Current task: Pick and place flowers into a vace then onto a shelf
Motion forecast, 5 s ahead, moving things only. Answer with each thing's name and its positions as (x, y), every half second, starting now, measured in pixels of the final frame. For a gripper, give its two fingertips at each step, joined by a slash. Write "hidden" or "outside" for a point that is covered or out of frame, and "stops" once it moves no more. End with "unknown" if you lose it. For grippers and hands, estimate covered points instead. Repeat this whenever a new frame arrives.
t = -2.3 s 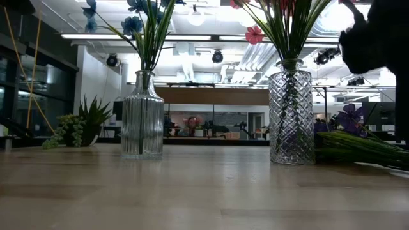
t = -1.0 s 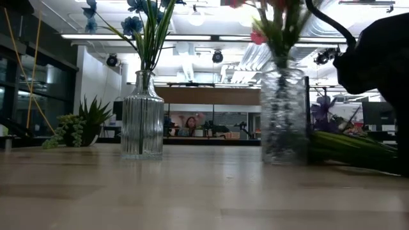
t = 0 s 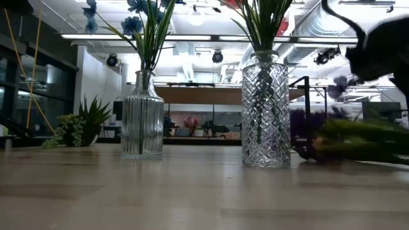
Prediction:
purple flower bunch: (355, 136) (369, 105) (380, 91) (357, 50) (326, 10) hidden hidden hidden hidden hidden hidden
robot's left gripper: (26, 14)/outside (26, 14)/outside (26, 14)/outside (28, 13)/outside (26, 1)/outside outside outside outside outside outside outside
robot's right gripper: outside outside outside outside (326, 19)/(326, 19) outside outside outside outside outside outside

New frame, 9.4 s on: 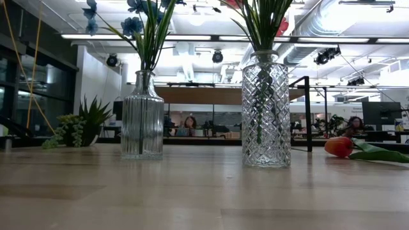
purple flower bunch: hidden hidden hidden hidden (112, 2) (124, 4) (130, 6) (133, 9) (137, 13) (139, 16) (140, 19)
robot's left gripper: outside outside outside outside outside (125, 2)/outside (133, 12)/(135, 9) (136, 18)/(138, 15) (139, 26)/(141, 23) (141, 30)/(143, 27) (142, 39)/(144, 36)

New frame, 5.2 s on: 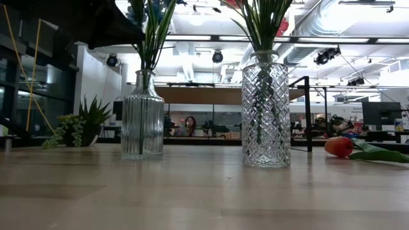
blue flower bunch: (148, 43) (150, 43) (151, 43) (151, 43) (152, 43) (152, 43) (153, 43) (161, 43) stops
purple flower bunch: (141, 20) (143, 26) (144, 24) (146, 27) (147, 31) (149, 34) (150, 35) (157, 38) stops
robot's left gripper: (142, 39)/(144, 37) (143, 46)/(145, 44) (142, 40)/(145, 37) (143, 42)/(145, 39) (144, 51)/(146, 49) (142, 59)/(148, 53) (141, 60)/(149, 54) (137, 66)/(152, 53) (132, 56)/(145, 42) (132, 49)/(144, 36) (112, 31)/(120, 13)

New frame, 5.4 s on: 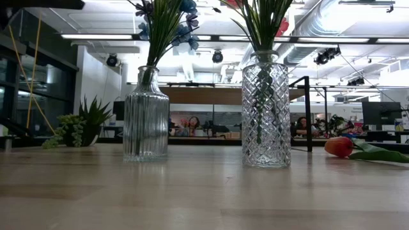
robot's left gripper: (83, 6)/outside (74, 5)/outside (69, 2)/outside (69, 0)/outside (61, 5)/outside (55, 8)/outside (52, 10)/outside (53, 10)/outside (52, 5)/outside stops

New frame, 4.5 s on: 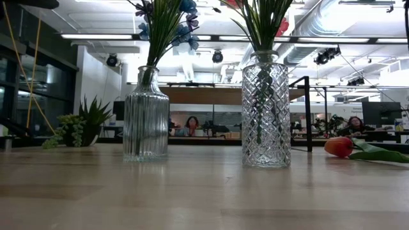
orange-red tulip: (371, 151) (371, 151) (371, 151) (371, 151) (371, 151) (371, 151) (369, 151) (371, 147) (380, 121) (367, 61) hidden
robot's left gripper: (53, 5)/outside (53, 5)/outside (53, 6)/outside (50, 7)/outside (49, 7)/outside (45, 8)/outside (44, 8)/outside (39, 10)/outside (38, 10)/outside (38, 10)/outside (38, 2)/outside
robot's right gripper: outside outside (399, 113)/(406, 124) outside (400, 170)/(408, 170) (399, 172)/outside (408, 172)/outside outside outside (399, 64)/(399, 64) outside

